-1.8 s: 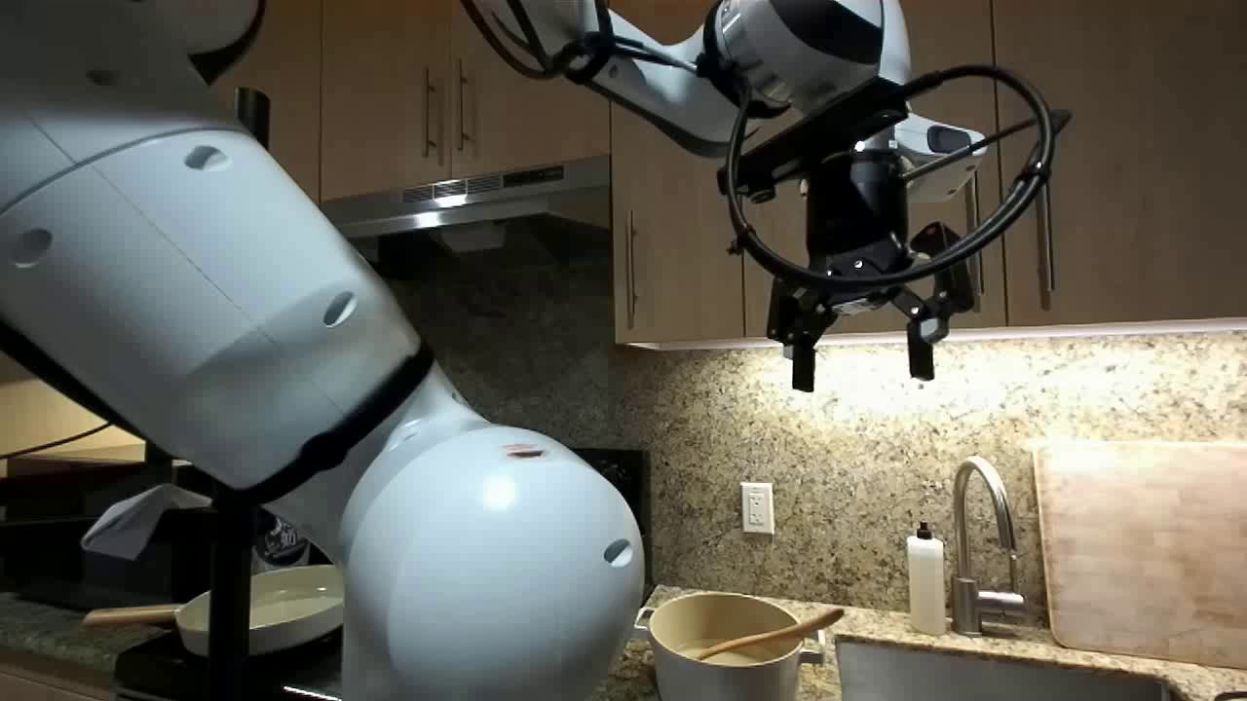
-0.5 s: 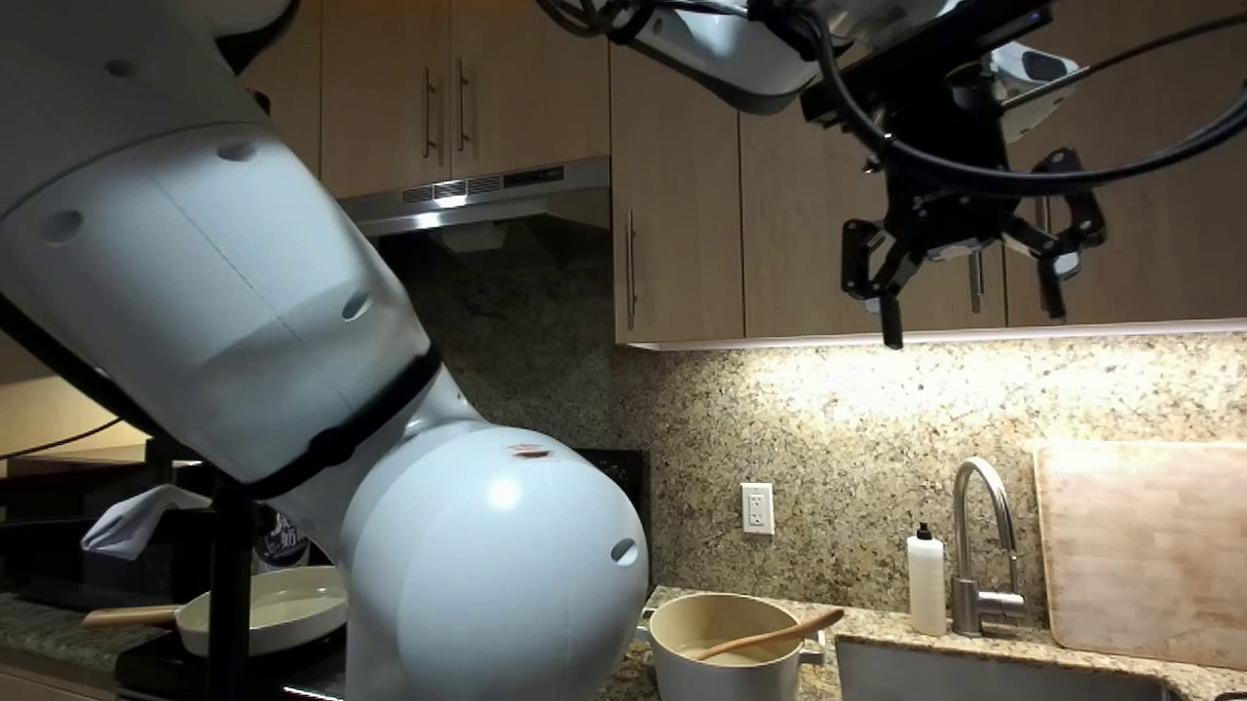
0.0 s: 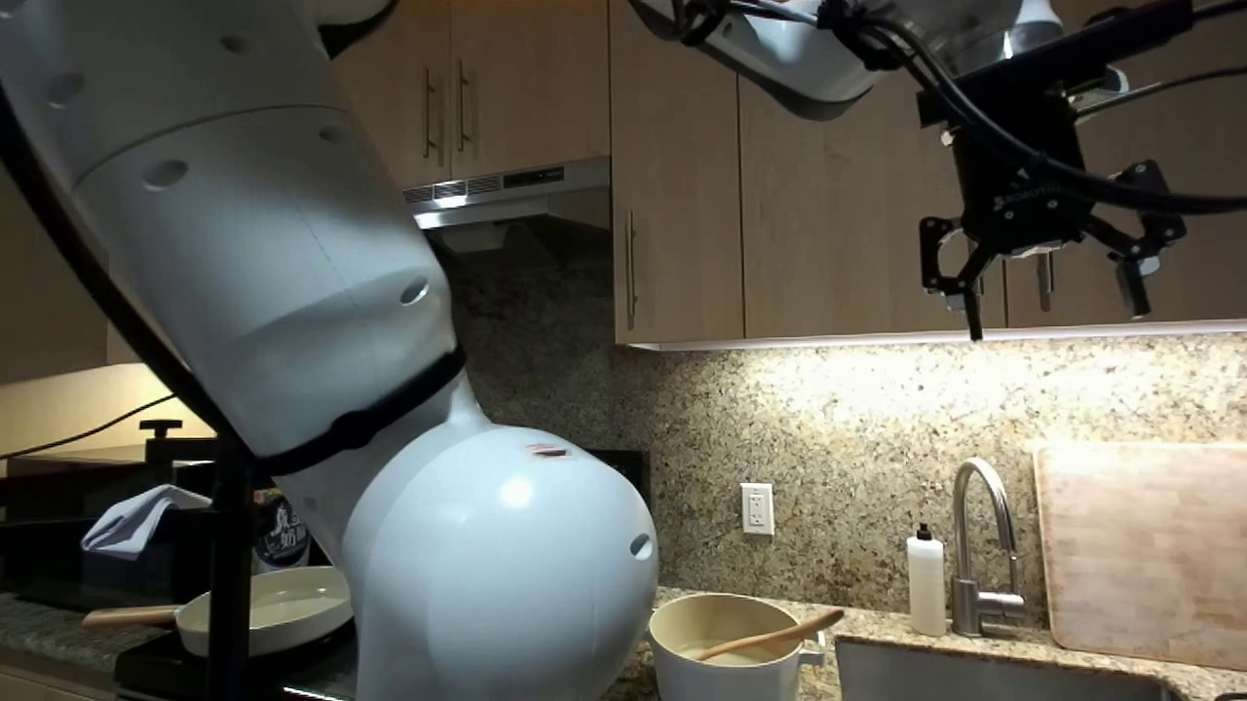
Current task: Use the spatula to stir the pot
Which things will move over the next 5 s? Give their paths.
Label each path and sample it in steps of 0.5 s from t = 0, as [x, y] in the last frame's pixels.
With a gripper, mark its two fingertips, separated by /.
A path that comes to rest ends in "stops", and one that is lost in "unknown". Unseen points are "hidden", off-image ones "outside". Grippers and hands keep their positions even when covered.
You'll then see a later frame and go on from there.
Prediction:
gripper: [1137, 314]/[987, 339] [1054, 336]/[943, 343] [1004, 381]/[916, 378] [960, 429]/[888, 414] [937, 483]/[872, 456] [917, 531]/[856, 499] [896, 564]/[838, 533] [898, 589]/[843, 559] [899, 602]/[846, 573] [901, 620]/[848, 589] [881, 621]/[833, 589]

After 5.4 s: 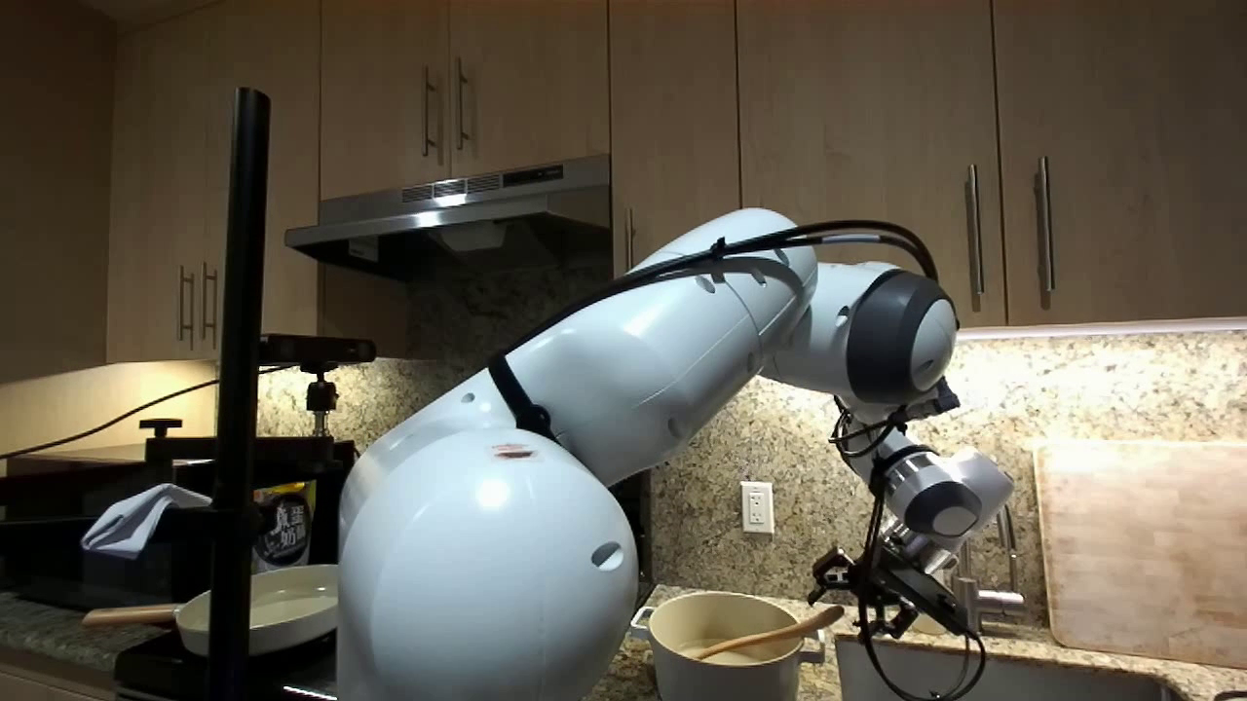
wooden spatula: [760, 641] [760, 641] [760, 641] [760, 641] [758, 639] [758, 639] [758, 640] [758, 640] [753, 633] [747, 626] [743, 616]
gripper: [858, 642]/[811, 606] [837, 662]/[794, 621] [859, 655]/[813, 613] [843, 637]/[810, 608] [822, 628]/[810, 617] [822, 630]/[809, 617] [834, 648]/[800, 616] [827, 642]/[807, 624] [821, 628]/[807, 616] [810, 619]/[796, 608] [793, 604]/[777, 594]

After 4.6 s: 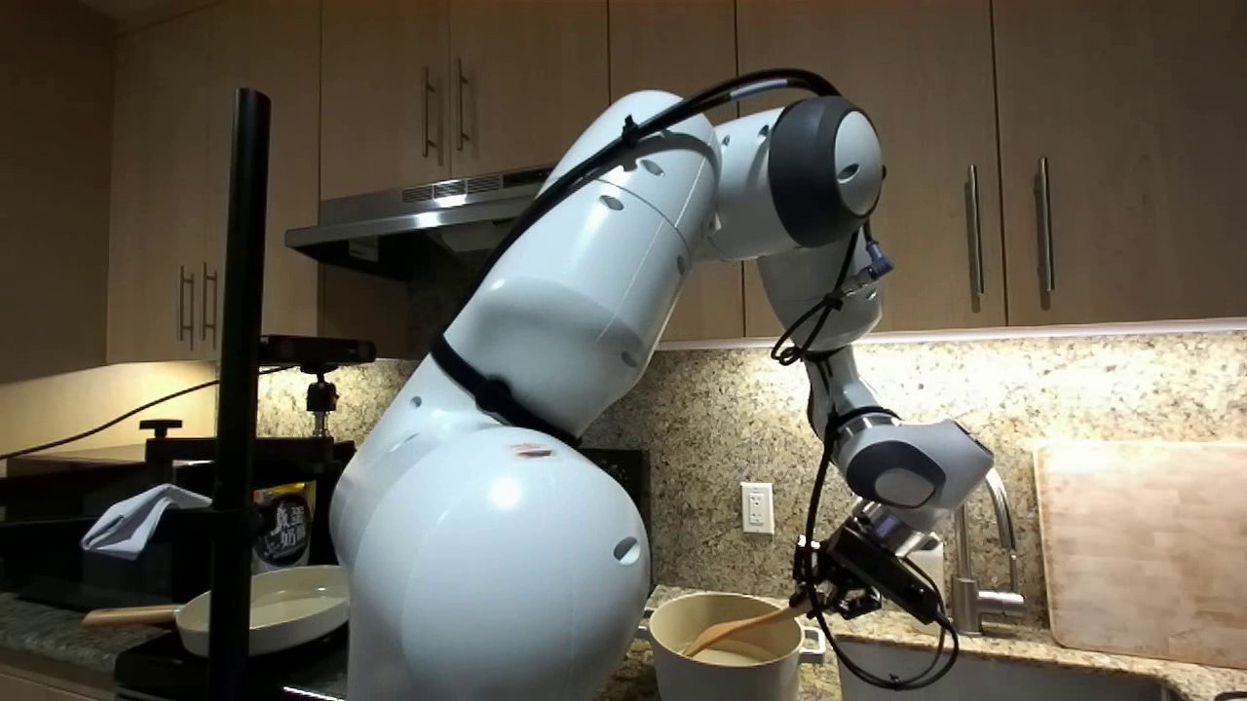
wooden spatula: [746, 625] [743, 614] [751, 604] [737, 594] [721, 584] [707, 580] [700, 581] [709, 581] [722, 583] [740, 586] [745, 589]
gripper: [807, 618]/[792, 606] [791, 599]/[775, 589] [792, 571]/[776, 562] [773, 536]/[757, 529] [745, 500]/[731, 494] [729, 495]/[718, 491] [706, 502]/[698, 498] [714, 504]/[710, 498] [725, 507]/[722, 502] [744, 509]/[741, 504] [740, 517]/[738, 512]

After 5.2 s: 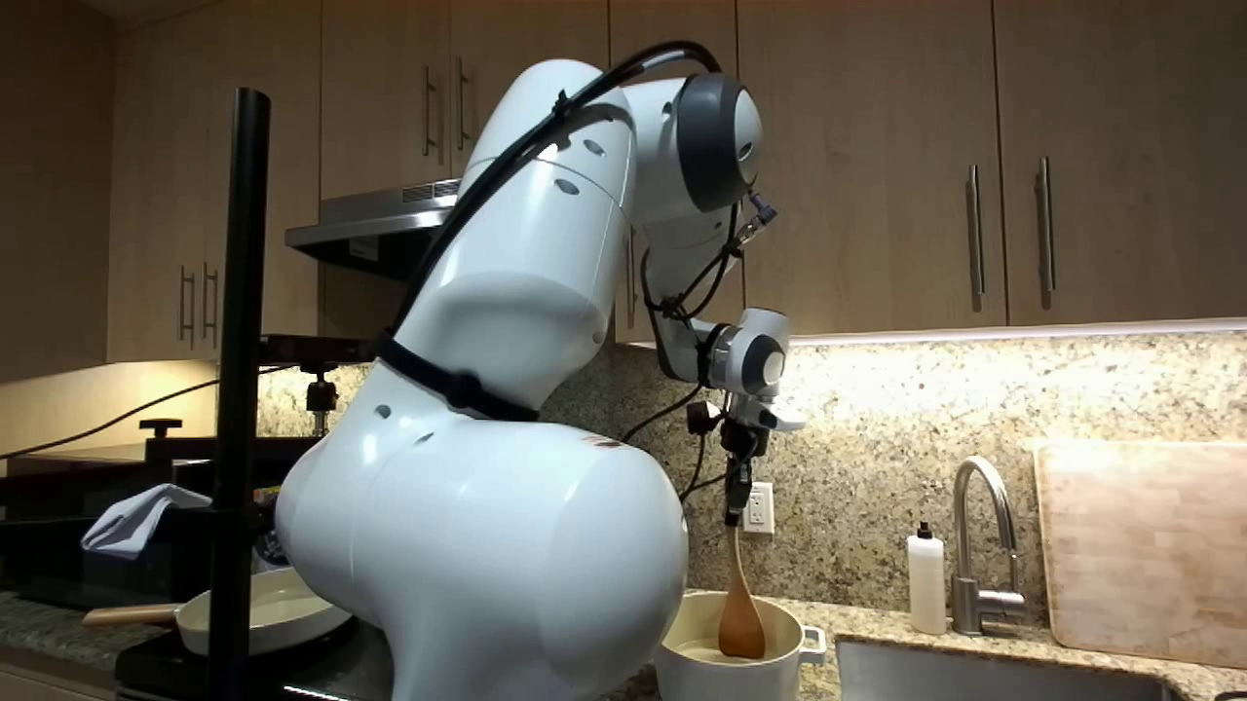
wooden spatula: [738, 592] [732, 595] [698, 611] [670, 641] stops
gripper: [730, 527]/[729, 520] [722, 555]/[722, 548] [709, 560]/[710, 551] [696, 551]/[697, 542] [656, 559]/[657, 543] [652, 584]/[635, 564] [732, 567]/[687, 559] [751, 585]/[695, 575] [701, 603]/[645, 590] [678, 624]/[627, 607] [693, 639]/[641, 620]

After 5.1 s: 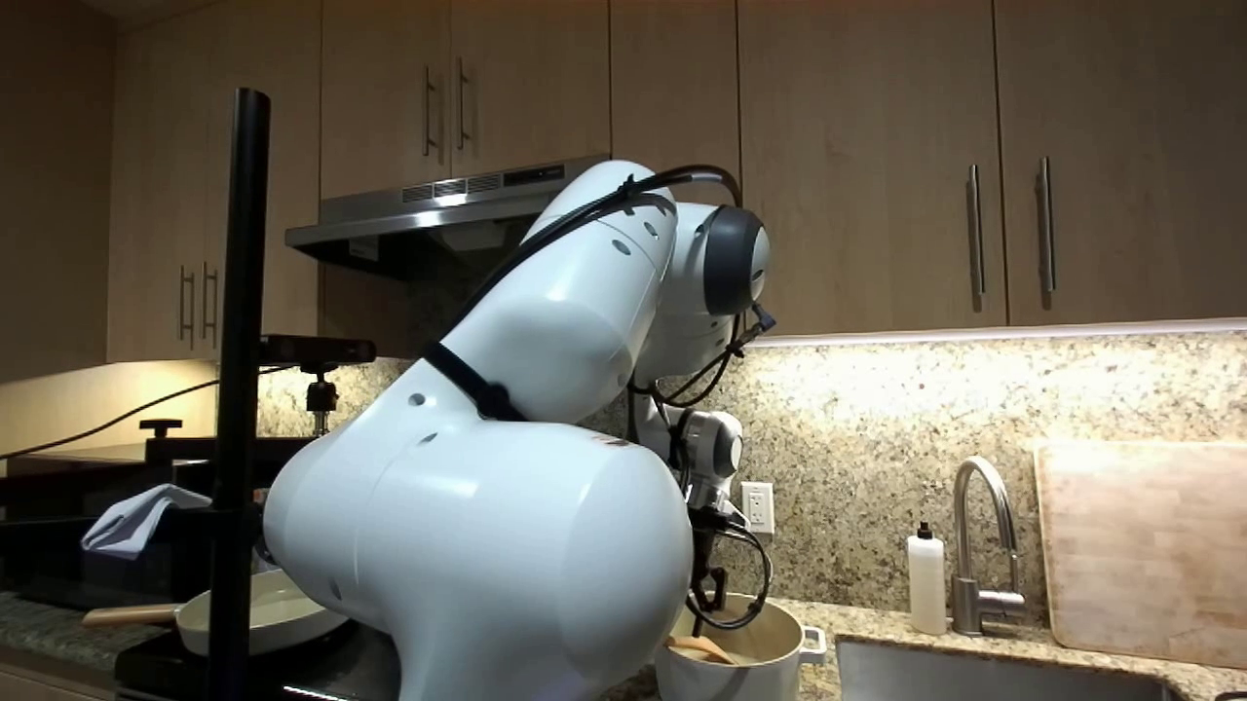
gripper: [693, 638]/[642, 619] [670, 655]/[625, 630] [668, 657]/[633, 625] [648, 626]/[629, 594] [615, 611]/[618, 577] [609, 605]/[632, 572] [590, 602]/[621, 572] [600, 604]/[630, 576] [616, 592]/[640, 567] [602, 607]/[626, 582] [604, 611]/[622, 593]

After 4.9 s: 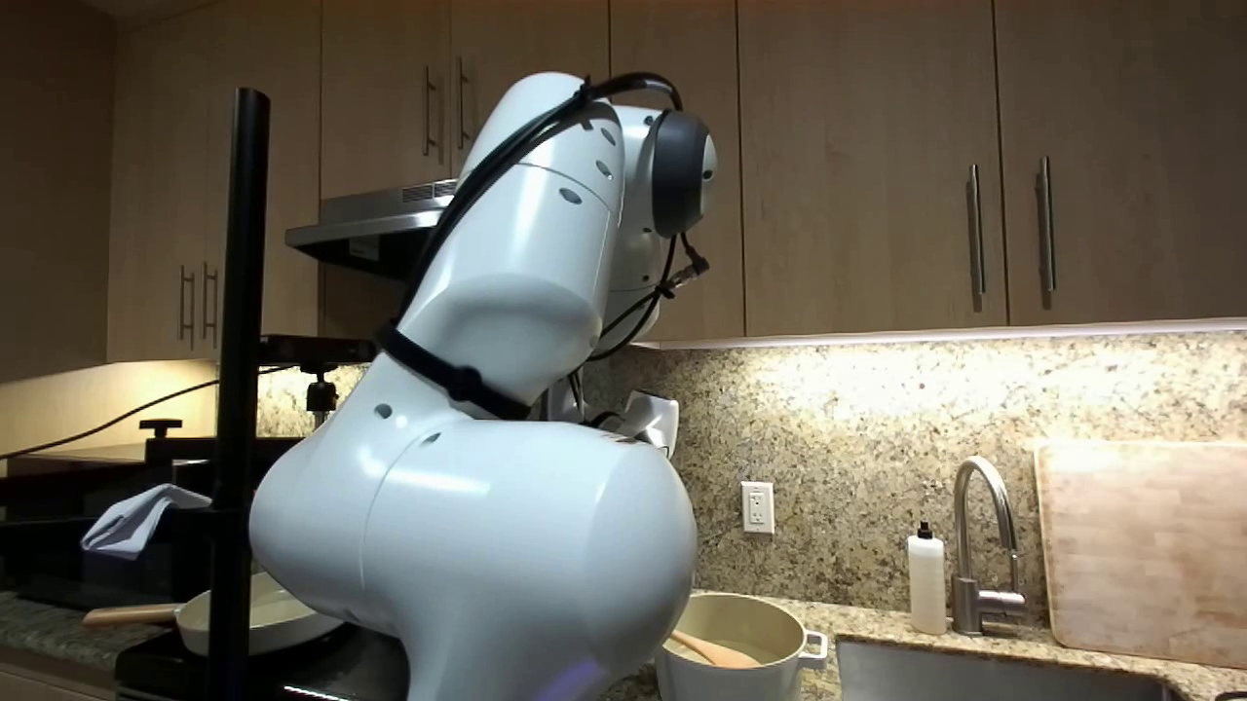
wooden spatula: [688, 641] [688, 640] [691, 639] [694, 639] [694, 638] [699, 635] [701, 631] [705, 623] [702, 615] [708, 608] [712, 581]
gripper: [601, 612]/[622, 590] [618, 604]/[627, 595] [625, 601]/[629, 596] [618, 613]/[632, 597] [624, 608]/[636, 587] [630, 608]/[633, 598] [629, 606]/[632, 599] [628, 591]/[630, 583] [629, 580]/[630, 571] [644, 571]/[644, 561] [670, 552]/[670, 541]

